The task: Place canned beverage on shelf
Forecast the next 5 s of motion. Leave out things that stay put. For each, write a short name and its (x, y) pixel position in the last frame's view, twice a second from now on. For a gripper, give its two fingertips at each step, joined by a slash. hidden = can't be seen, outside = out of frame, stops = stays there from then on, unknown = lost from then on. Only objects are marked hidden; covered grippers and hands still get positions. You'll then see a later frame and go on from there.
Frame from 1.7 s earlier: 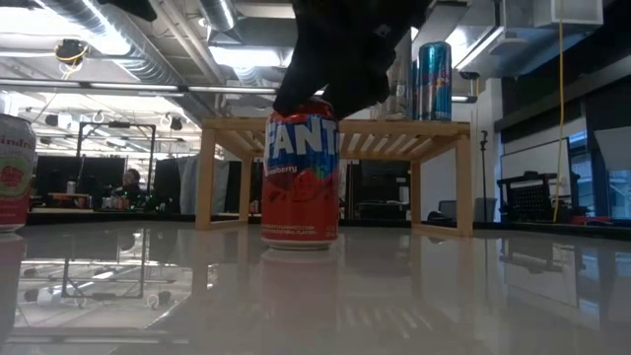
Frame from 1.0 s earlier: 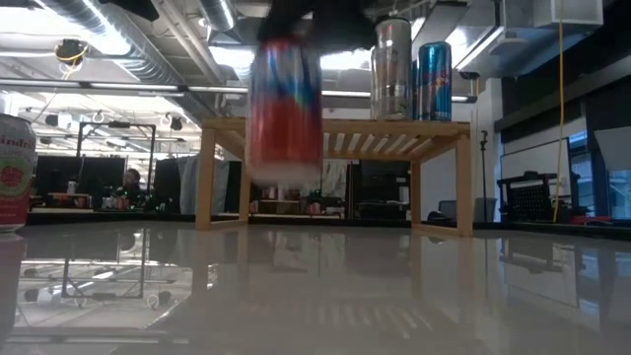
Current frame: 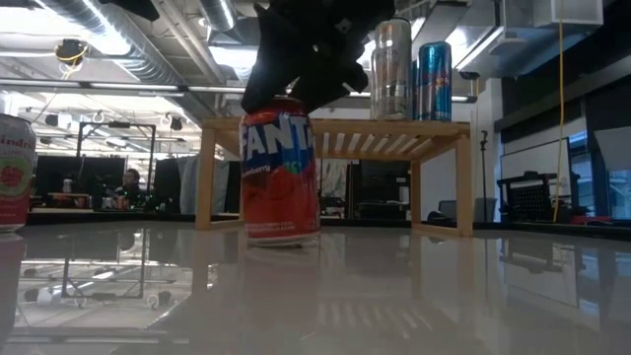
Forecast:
red Fanta can: (279, 171) (278, 172) (275, 150) (276, 73) (303, 15) (328, 64) (334, 89) (335, 94) stops
robot's left gripper: (157, 18)/outside (161, 16)/outside (163, 14)/outside (163, 14)/outside (163, 14)/outside (164, 13)/outside (164, 13)/outside (164, 12)/outside (164, 12)/outside (171, 11)/outside outside
robot's right gripper: (247, 96)/(279, 113) (257, 109)/(292, 125) (257, 117)/(286, 130) (260, 1)/(287, 28) outside (325, 29)/(344, 38) (323, 63)/(340, 69) (326, 66)/(346, 73) (320, 47)/(344, 57) outside/(330, 6) outside

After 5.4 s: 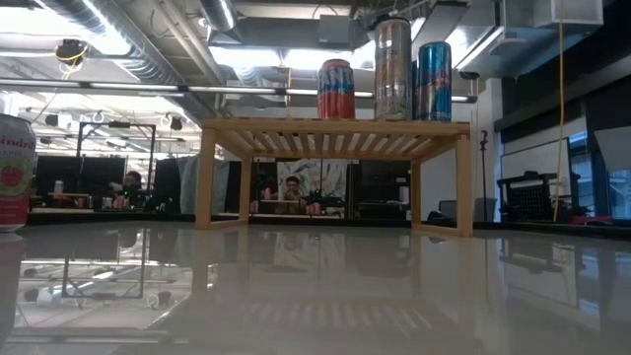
red Fanta can: hidden hidden hidden hidden hidden hidden hidden (110, 154) (88, 174) (54, 200) (40, 201)
robot's left gripper: outside outside outside outside outside outside (97, 56)/(31, 3) (127, 136)/(52, 115) (152, 107)/(60, 76) (174, 55)/(99, 10) outside

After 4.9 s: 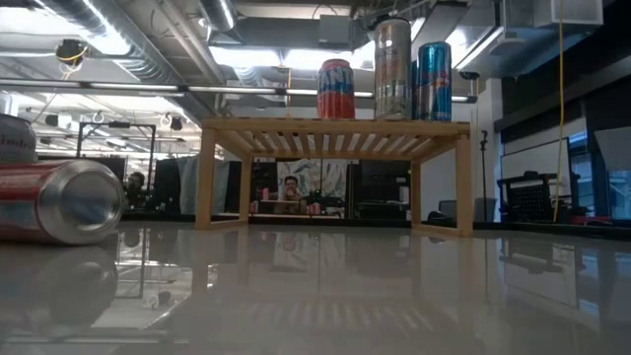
red Fanta can: (41, 201) (36, 201) (31, 201) (29, 201) (32, 201) (36, 201) (44, 201) (52, 201) (60, 202) (69, 202) (77, 203)
robot's left gripper: outside outside outside outside outside outside outside outside outside (21, 215)/outside (33, 204)/outside
robot's right gripper: outside outside (137, 8)/(198, 66) (61, 66)/(139, 113) outside/(92, 180) (24, 199)/(98, 213) (112, 198)/(167, 207) (96, 194)/(161, 215) (61, 159)/(142, 199) (11, 110)/(106, 158) (34, 162)/(106, 189)

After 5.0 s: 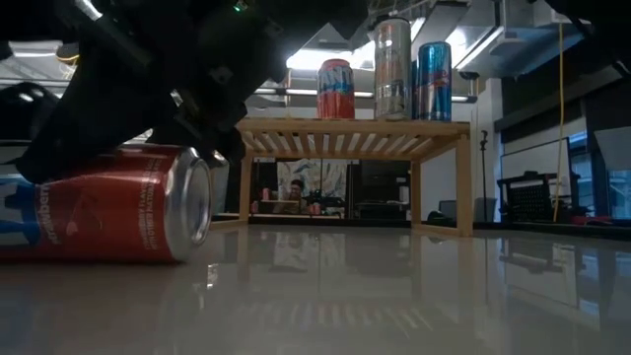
red Fanta can: (77, 203) (79, 203) (86, 187) (98, 109) (176, 60) (255, 10) hidden hidden hidden hidden hidden
robot's left gripper: (33, 204)/outside (13, 149)/outside (12, 141)/outside outside outside (54, 64)/outside outside outside outside outside outside
robot's right gripper: (34, 162)/(106, 189) (25, 170)/(120, 211) (56, 201)/(128, 223) (75, 92)/(138, 129) outside/(201, 20) outside outside outside outside outside outside

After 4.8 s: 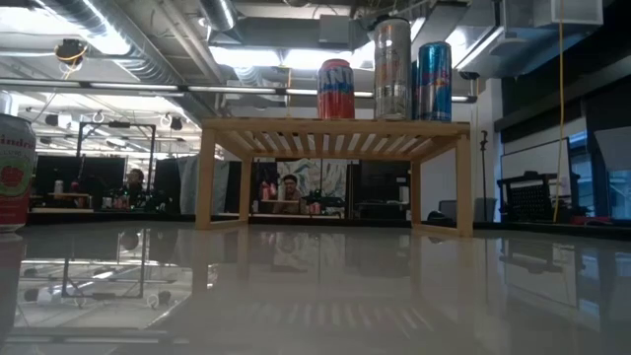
red Fanta can: hidden (318, 14) (331, 52) (333, 64) (333, 70) (332, 75) (330, 77) (327, 79) (326, 80) (326, 80) (332, 82)
robot's left gripper: outside (297, 7)/outside (318, 59)/(346, 38) (312, 67)/(339, 50) (314, 77)/(342, 60) (317, 73)/(346, 52) (308, 77)/(336, 59) (311, 78)/(340, 61) stops

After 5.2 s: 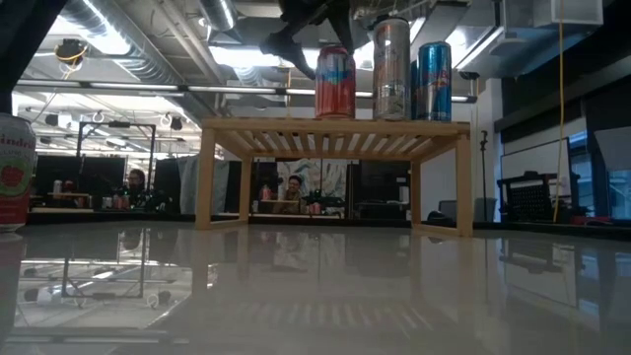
pink and white Spindrift can: (4, 174) (4, 174) (4, 174) (4, 174) (4, 174) (4, 174) (4, 174) (4, 174) (75, 136) (154, 164) (162, 171)
robot's left gripper: (316, 80)/(352, 56) (324, 56)/(357, 27) outside outside (67, 47)/(73, 11) (35, 109)/(11, 95) outside outside (76, 113)/(45, 101) (159, 130)/(122, 124) (184, 137)/(131, 129)

